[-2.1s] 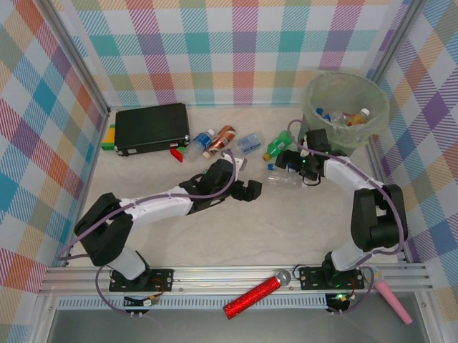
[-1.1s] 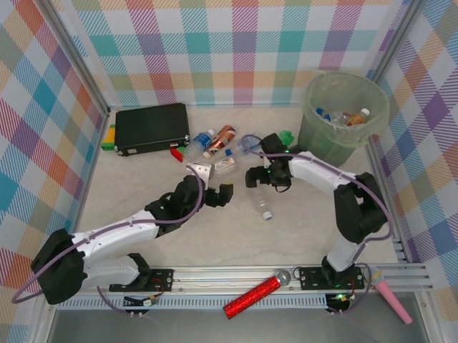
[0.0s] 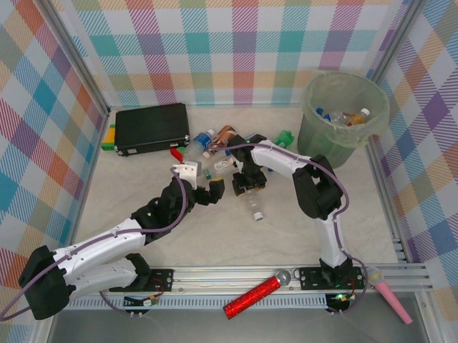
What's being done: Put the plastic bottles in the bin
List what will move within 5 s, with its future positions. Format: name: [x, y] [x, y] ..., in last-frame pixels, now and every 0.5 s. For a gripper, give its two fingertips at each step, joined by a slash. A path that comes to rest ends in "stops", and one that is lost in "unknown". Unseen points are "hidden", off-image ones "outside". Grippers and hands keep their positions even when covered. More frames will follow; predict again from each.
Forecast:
clear unlabelled bottle with white cap: [253, 203] [281, 150] [324, 113] [343, 98] hidden hidden hidden hidden hidden [342, 121] [342, 121]
robot's left gripper: [193, 173]/[219, 178] [193, 174]/[219, 178] [194, 175]/[219, 179] [195, 175]/[219, 180] [195, 175]/[220, 180] [196, 176]/[221, 181] [197, 176]/[221, 182] [198, 178]/[223, 183] stops
robot's right gripper: [242, 194]/[254, 191] [263, 140]/[277, 139] [326, 88]/[343, 91] [354, 75]/[369, 80] [373, 94]/[387, 100] [359, 93]/[388, 104] [356, 90]/[387, 102] [292, 135]/[322, 135] [277, 161]/[304, 166] [282, 165]/[298, 179] [285, 161]/[297, 177]

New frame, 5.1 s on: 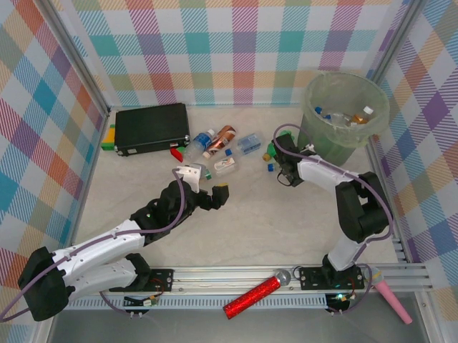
water bottle with blue cap and blue label: [288, 166] [291, 166] [300, 150] [309, 133] [317, 120] hidden hidden [352, 106] [351, 107] stops
robot's right gripper: [285, 159]/[297, 176] [287, 161]/[297, 178] [289, 171]/[298, 182] [279, 163]/[292, 169] [322, 110]/[340, 114] [344, 80]/[363, 83] [356, 84]/[374, 87] [350, 87]/[381, 89] [346, 89]/[377, 93] [302, 124]/[332, 126] [273, 166]/[297, 167]

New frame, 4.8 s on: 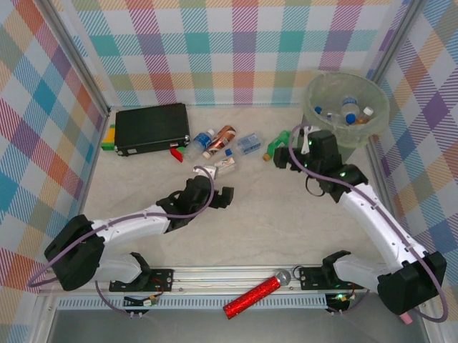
clear bottle with green neck band: [220, 168] [220, 168] [222, 169] [222, 172] [223, 173] [230, 175] [240, 180] [245, 185] [252, 178] [286, 140] [337, 106]
robot's left gripper: [203, 182]/[228, 187] [197, 166]/[221, 169] [209, 167]/[230, 169] [208, 184]/[227, 188] [212, 192]/[220, 193] [220, 193]/[228, 196] [229, 197]/[236, 203] [232, 202]/[239, 208] [227, 196]/[244, 211] [212, 188]/[234, 203] [213, 197]/[233, 210]
robot's right gripper: [280, 153]/[306, 154] [267, 164]/[288, 165] [269, 167]/[289, 171] [274, 171]/[294, 175] [272, 175]/[293, 179] [260, 169]/[278, 174] [247, 169]/[260, 175] [247, 174]/[258, 178] [250, 172]/[257, 175] [286, 129]/[300, 129] [347, 84]/[363, 88]

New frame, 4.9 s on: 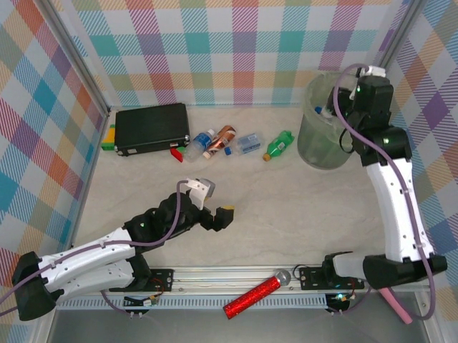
robot's left gripper: [212, 195]/[233, 208] [214, 200]/[234, 212] [213, 200]/[233, 212] [215, 201]/[235, 212] [216, 202]/[236, 213] [215, 204]/[235, 215] [216, 204]/[236, 215] [215, 203]/[235, 214] [206, 195]/[230, 201] [219, 178]/[240, 182] [246, 172]/[262, 176]
robot's right gripper: [338, 92]/[355, 96] [346, 76]/[361, 80] [338, 82]/[352, 86] [342, 85]/[355, 90] [351, 82]/[366, 87] [351, 91]/[365, 96] [340, 98]/[361, 106] [346, 77]/[373, 89] [318, 98]/[344, 108] [288, 145]/[311, 151] [287, 174]/[308, 181]

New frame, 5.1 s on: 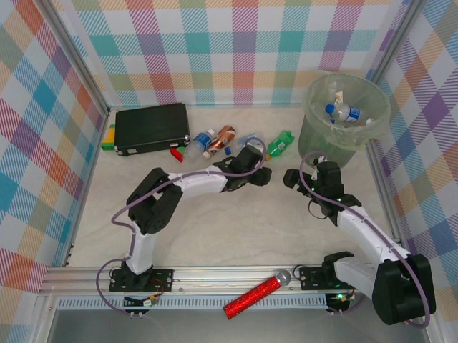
brown coffee bottle: [220, 141] [220, 141] hidden [220, 141] [218, 140] [218, 140] [219, 141] [229, 144] [242, 158] [249, 168] [273, 155]
robot's left gripper: [250, 168]/[265, 173] [247, 160]/[262, 164] [224, 147]/[240, 150] [206, 149]/[221, 153] [206, 151]/[221, 155] [210, 154]/[216, 155] [207, 155]/[214, 157] [221, 168]/[227, 170] [234, 182]/[240, 186] [238, 187]/[244, 192] [231, 182]/[250, 198]
robot's right gripper: [288, 175]/[309, 184] [288, 173]/[308, 182] [287, 173]/[307, 182] [287, 173]/[307, 182] [287, 173]/[306, 183] [287, 173]/[306, 183] [285, 173]/[303, 182] [275, 155]/[291, 162] [264, 143]/[276, 149] [250, 159]/[262, 163] [254, 158]/[264, 160]

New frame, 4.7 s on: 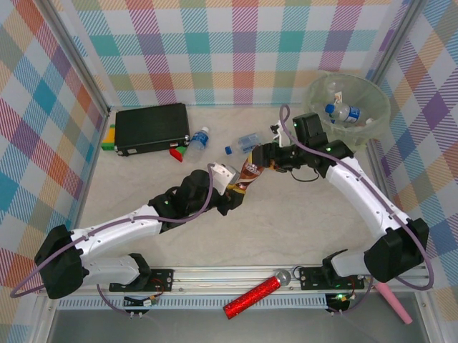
brown coffee bottle: [250, 171] [289, 143] [332, 116] hidden hidden [363, 111] [360, 109] stops
robot's left gripper: [239, 188]/[244, 193] [227, 178]/[247, 193] [220, 180]/[242, 192] [222, 180]/[243, 193] [222, 181]/[243, 193] [223, 182]/[244, 194] [224, 183]/[244, 195] [223, 185]/[244, 196] [230, 187]/[249, 196] [249, 175]/[266, 182] [256, 161]/[271, 167]
robot's right gripper: [249, 161]/[259, 164] [269, 143]/[281, 145] [335, 106]/[351, 110] [371, 88]/[386, 93] [372, 95]/[387, 100] [363, 104]/[377, 110] [365, 91]/[387, 100] [363, 86]/[391, 101] [326, 130]/[352, 141] [309, 173]/[331, 183] [307, 175]/[327, 186]

